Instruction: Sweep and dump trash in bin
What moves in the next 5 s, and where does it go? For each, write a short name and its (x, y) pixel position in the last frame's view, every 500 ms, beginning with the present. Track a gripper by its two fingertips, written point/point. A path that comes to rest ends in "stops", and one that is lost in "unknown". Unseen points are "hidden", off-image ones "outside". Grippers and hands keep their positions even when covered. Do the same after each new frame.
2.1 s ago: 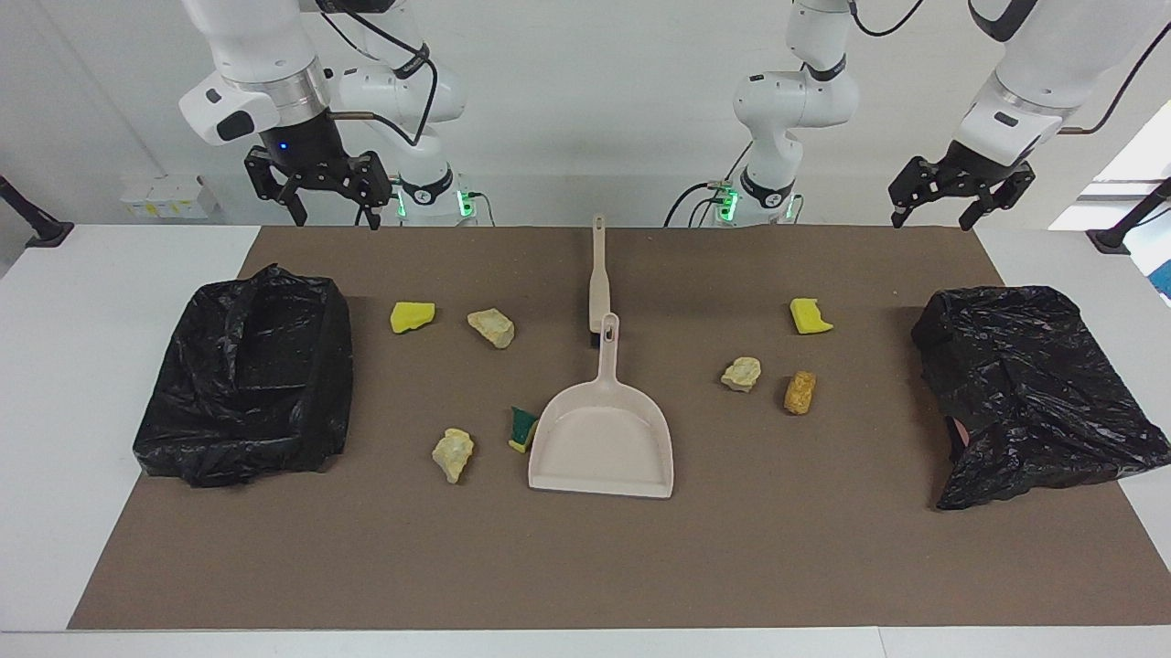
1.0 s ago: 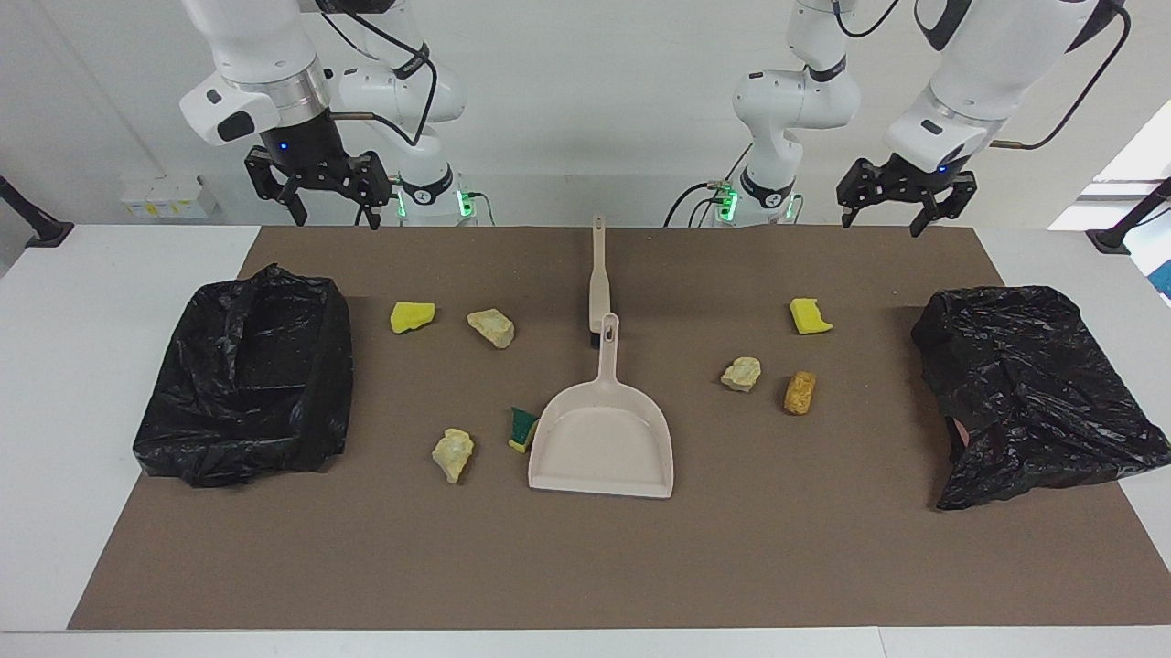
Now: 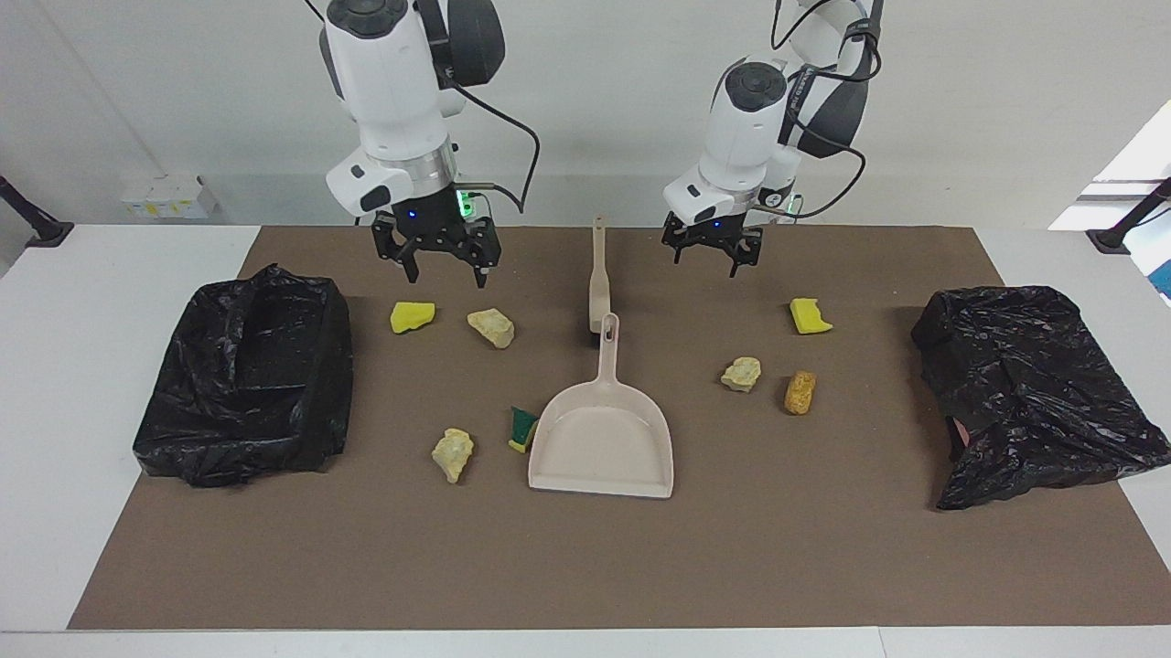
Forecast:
beige dustpan: (602, 431) (602, 431) (602, 431) (603, 431) (603, 430) (610, 426) (617, 412) (603, 396) (585, 375) (582, 367) (594, 371)
beige hand brush: (598, 283) (598, 283) hidden hidden hidden hidden (641, 304) (732, 323) (804, 307) (827, 290) (821, 299)
robot's left gripper: (681, 261)/(732, 273) (630, 256)/(677, 269) (588, 236)/(631, 249) (584, 250)/(625, 262) (573, 244)/(615, 253) (589, 254)/(602, 256) (624, 266)/(636, 266) (703, 291)/(715, 287) (770, 271)/(782, 265) (793, 248)/(804, 241) (782, 265)/(793, 259)
robot's right gripper: (415, 278)/(478, 283) (512, 322)/(569, 327) (576, 355)/(629, 355) (583, 365)/(626, 365) (595, 367)/(611, 367) (595, 362)/(612, 361) (575, 353)/(591, 347) (536, 353)/(548, 340) (513, 352)/(519, 337) (525, 365)/(524, 350) (535, 374)/(534, 359)

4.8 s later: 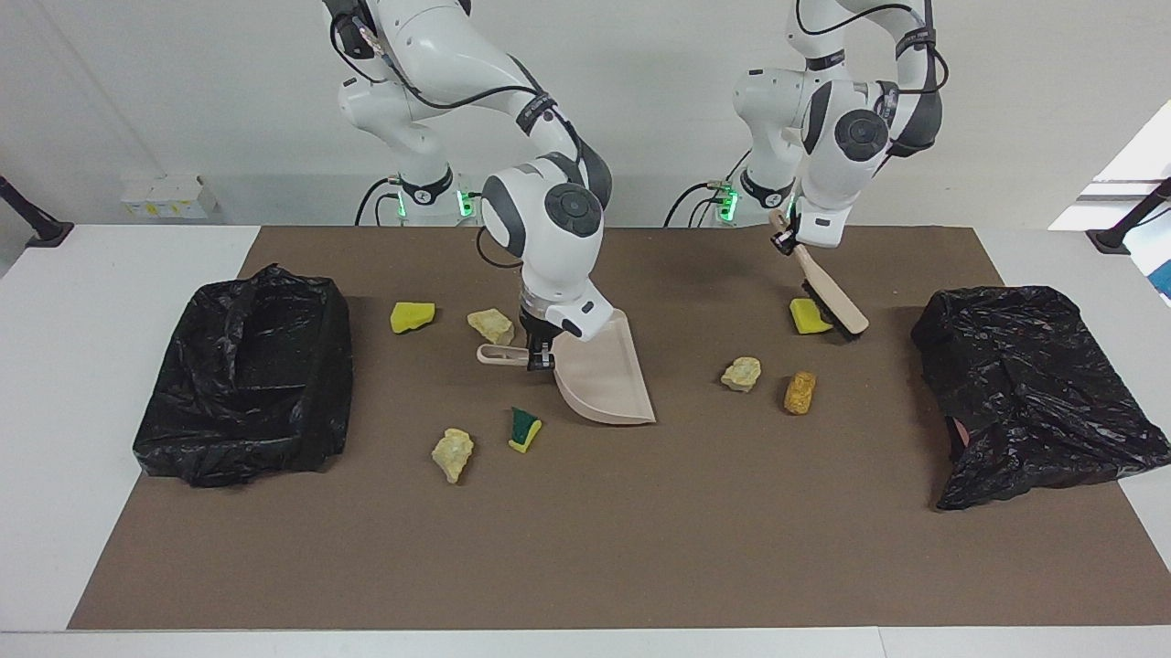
beige dustpan: (591, 367) (597, 375) (597, 379) (597, 381) (591, 386) (586, 391) (582, 394) (554, 393) (477, 379) (350, 355) (243, 337)
beige hand brush: (825, 287) (813, 317) (794, 350) (743, 369) (665, 364) (620, 353) (637, 340) (670, 323) (656, 298) (628, 273) (629, 271)
yellow notched sponge piece: (809, 316) (803, 340) (778, 365) (724, 381) (641, 381) (596, 377) (590, 376) (572, 375) (499, 359) (375, 335) (273, 317)
pale bread chunk: (741, 373) (741, 373) (740, 373) (696, 379) (619, 381) (577, 382) (564, 386) (537, 384) (461, 371) (337, 351) (232, 329)
orange-brown nugget: (800, 391) (798, 393) (786, 410) (731, 424) (659, 430) (630, 434) (621, 438) (593, 438) (516, 426) (387, 397) (271, 382)
robot's left gripper: (787, 252)/(798, 246) (778, 290)/(789, 284) (773, 312)/(786, 310) (723, 324)/(736, 323) (645, 326)/(658, 327) (601, 309)/(613, 312) (606, 294)/(619, 295) (654, 279)/(667, 278) (637, 258)/(649, 257) (608, 239)/(620, 238) (612, 255)/(650, 250)
robot's right gripper: (533, 368)/(531, 353) (536, 375)/(535, 360) (536, 375)/(537, 360) (536, 375)/(537, 360) (532, 377)/(533, 362) (528, 379)/(530, 364) (523, 380)/(525, 365) (495, 386)/(498, 370) (398, 372)/(403, 356) (267, 356)/(272, 339) (157, 326)/(165, 310)

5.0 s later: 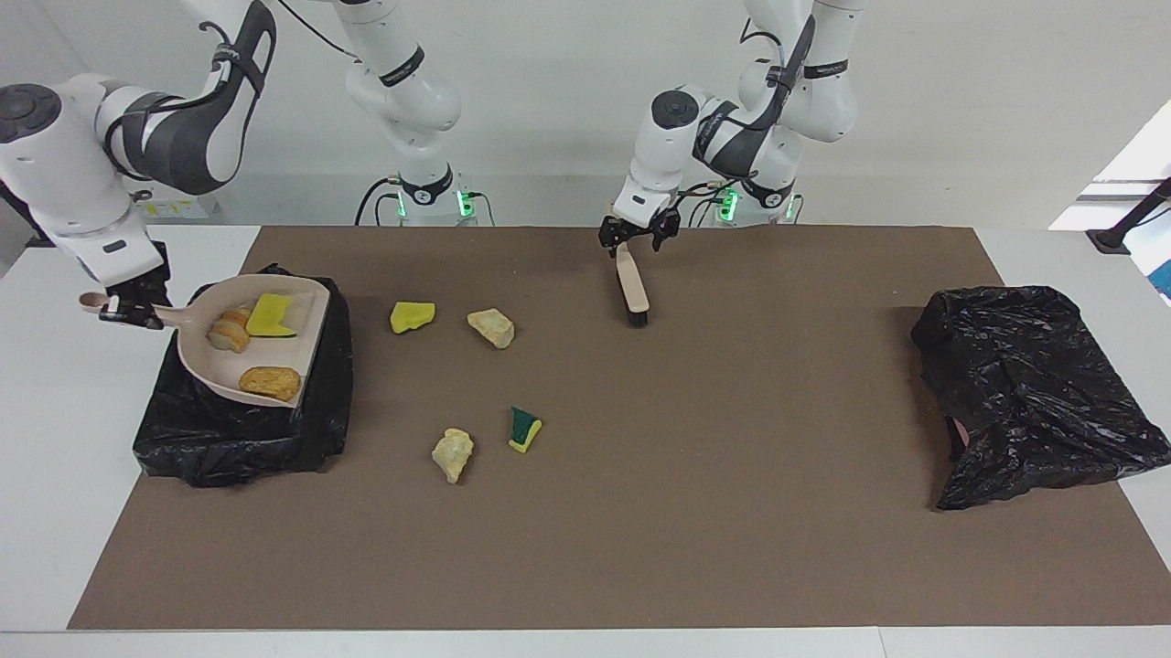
beige dustpan: (241, 336) (200, 316) (207, 307) (205, 305) (192, 297) (219, 298) (321, 320) (388, 336) (492, 354) (587, 385) (651, 412)
yellow notched sponge piece: (271, 316) (231, 300) (278, 298) (296, 300) stops
pale bread chunk: (231, 329) (188, 309) (238, 311) (300, 318) (300, 319) (300, 320) hidden (300, 320) stops
orange-brown nugget: (269, 382) (236, 366) (258, 355) (280, 355) (271, 358) stops
robot's left gripper: (612, 256)/(651, 250) (688, 295)/(732, 290) (776, 326)/(827, 326) (871, 308)/(927, 309) (899, 274)/(956, 273) stops
robot's right gripper: (155, 325)/(163, 309) (114, 304)/(120, 287) (130, 294)/(133, 276) (127, 288)/(128, 269) (98, 265)/(99, 246) (142, 256)/(150, 239) (262, 259)/(278, 248) (348, 261)/(369, 257) (462, 276)/(482, 273) (578, 317)/(597, 316) (627, 347)/(644, 345)

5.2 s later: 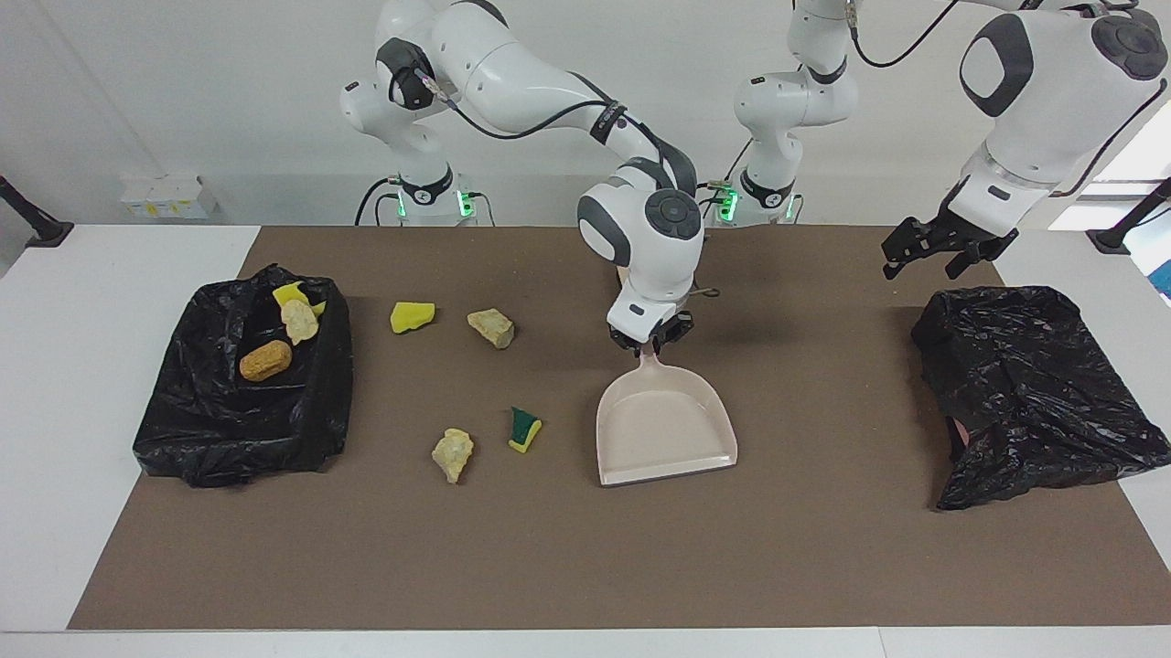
beige dustpan: (662, 419) (661, 426) (661, 426) (661, 426) (661, 426) (661, 426) (661, 426) (673, 438) (695, 456) (706, 445) (696, 418)
beige hand brush: hidden hidden hidden hidden (629, 271) (629, 271) (629, 271) (610, 256) (581, 243) (556, 267) (506, 279)
robot's left gripper: (892, 274)/(950, 273) (878, 283)/(936, 283) (824, 309)/(881, 313) (762, 350)/(816, 355) (704, 377)/(755, 380) (630, 357)/(680, 357) (629, 350)/(658, 349) (657, 359)/(673, 359) (715, 374)/(732, 380) (757, 375)/(771, 387) (771, 374)/(781, 388)
robot's right gripper: (637, 354)/(653, 351) (632, 364)/(656, 362) (616, 348)/(668, 346) (609, 275)/(659, 270) (598, 226)/(641, 222) (598, 224)/(638, 219) (604, 227)/(629, 224) (601, 216)/(612, 217) (579, 199)/(592, 201) (558, 221)/(570, 224) (519, 227)/(532, 232)

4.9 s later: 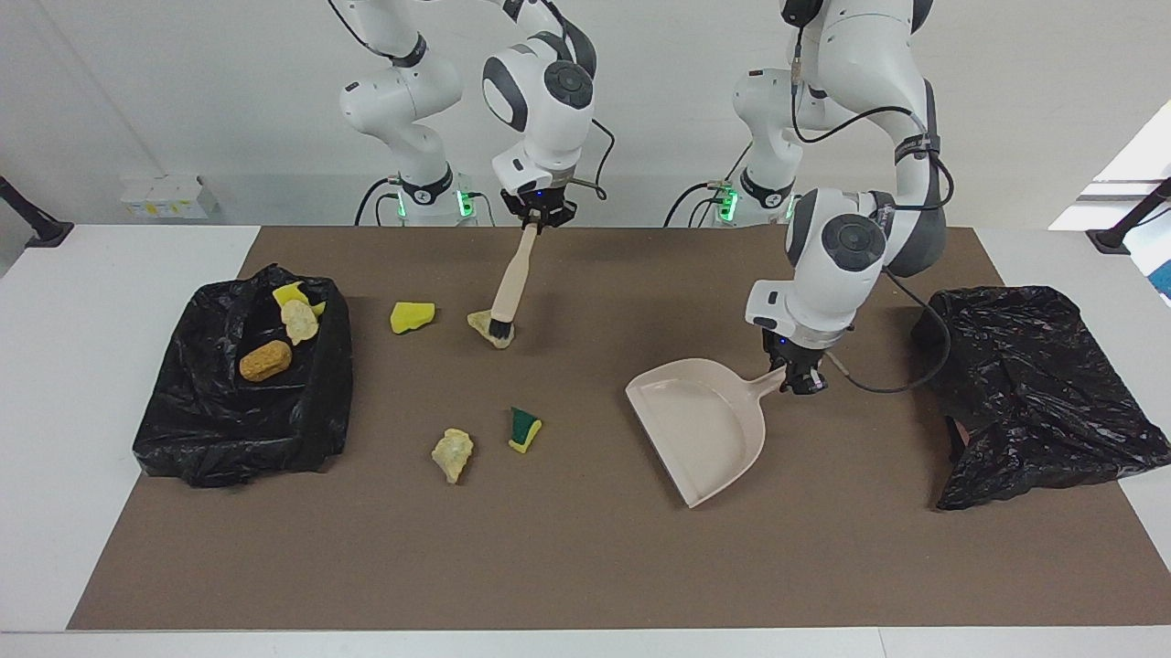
beige dustpan: (703, 422) (661, 386) (634, 354) (627, 351) (626, 353) (626, 353) (626, 353) (626, 356) (628, 361) (632, 371) (632, 374)
beige hand brush: (514, 278) (452, 281) (397, 279) (394, 264) (451, 288) (507, 320) (574, 347) (556, 369) (439, 422) (424, 445) (526, 419)
yellow sponge piece: (412, 316) (412, 316) (412, 316) (418, 317) (466, 324) (530, 332) (608, 347) (620, 358) (623, 365) (629, 375) (630, 376)
pale bread chunk: (490, 327) (490, 327) (490, 327) (492, 327) (503, 324) (544, 323) (596, 331) (591, 340) (593, 347) (597, 360) (598, 362)
pale bread chunk: (452, 453) (452, 453) (452, 453) (452, 453) (452, 453) (452, 453) (452, 453) (452, 453) (452, 453) (464, 450) (557, 428)
green and yellow sponge piece: (525, 430) (525, 430) (525, 430) (525, 430) (525, 430) (525, 430) (525, 430) (525, 430) (525, 430) (531, 427) (577, 409)
robot's left gripper: (775, 375)/(785, 389) (729, 351)/(735, 365) (704, 326)/(708, 340) stops
robot's right gripper: (525, 227)/(537, 231) (462, 232)/(474, 238) (424, 229)/(435, 236) (410, 213)/(422, 219) (466, 238)/(478, 242) (527, 271)/(540, 273) (580, 288)/(593, 289) (550, 310)/(564, 310) (417, 356)/(432, 355) (404, 378)/(419, 376) (508, 352)/(522, 348)

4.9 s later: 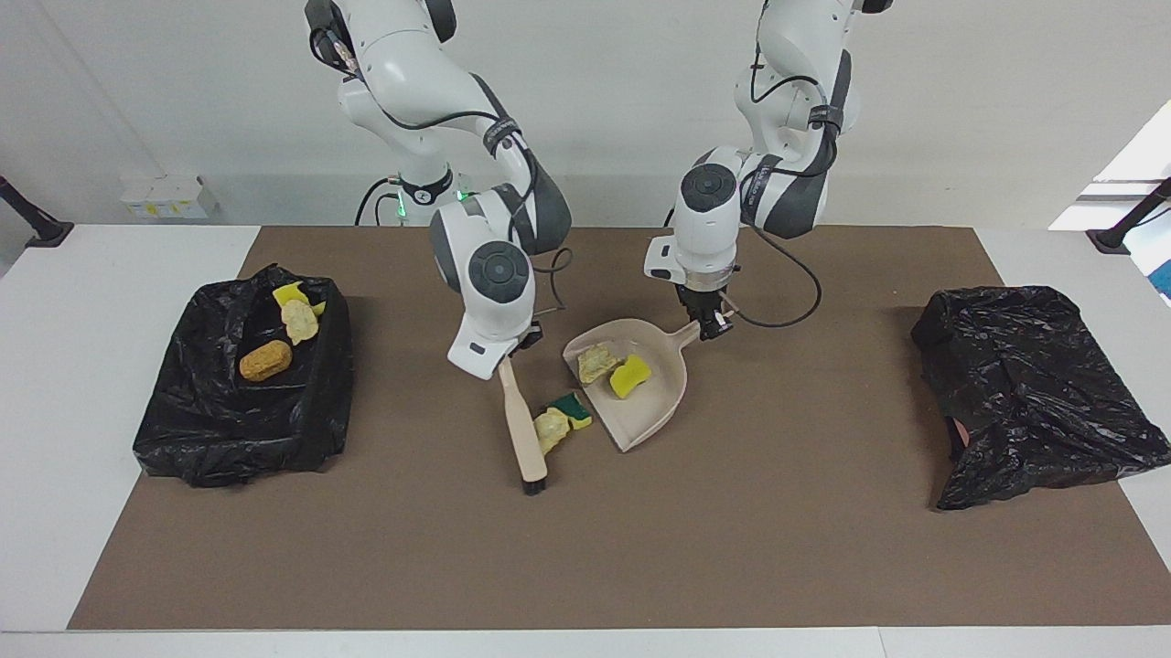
beige dustpan: (633, 373) (627, 382) (646, 399) (713, 408) (797, 393) (886, 363) (970, 331) (1027, 321) (1075, 340) (1119, 343) (1130, 334)
beige hand brush: (520, 422) (574, 397) (560, 359) (555, 325) (571, 299) (585, 289) stops
yellow sponge piece: (629, 377) (633, 369) (652, 380) (720, 388) (804, 376) (892, 349) (974, 319) (1034, 308) (1061, 326) (1048, 342) (1044, 344)
pale bread chunk: (598, 362) (593, 364) (608, 378) (676, 380) (759, 361) (846, 330) (928, 301) (983, 292) (1010, 315) (1000, 329) (1006, 332)
pale bread chunk: (549, 430) (618, 415) (648, 429) (712, 441) (791, 426) (877, 396) (960, 361) (1016, 351) (1039, 377) (1010, 376) (1009, 371)
green and yellow sponge piece: (571, 411) (620, 394) (646, 405) (713, 415) (795, 399) (883, 370) (966, 337) (1023, 327) (1045, 351) (1030, 368) (1030, 369)
robot's left gripper: (695, 327)/(705, 338) (688, 338)/(698, 349) (701, 353)/(711, 364) (778, 367)/(788, 380) (877, 359)/(888, 374) (974, 337)/(983, 352) (1054, 308)/(1064, 322) (1129, 287)/(1140, 302) outside outside outside
robot's right gripper: (497, 356)/(511, 352) (550, 332)/(563, 328) (531, 297)/(546, 293) (546, 272)/(559, 272) (558, 241)/(571, 241) (577, 239)/(589, 239) (580, 239)/(592, 240) (576, 238)/(593, 239) (571, 242)/(599, 244) (526, 277)/(573, 280) (442, 285)/(496, 293)

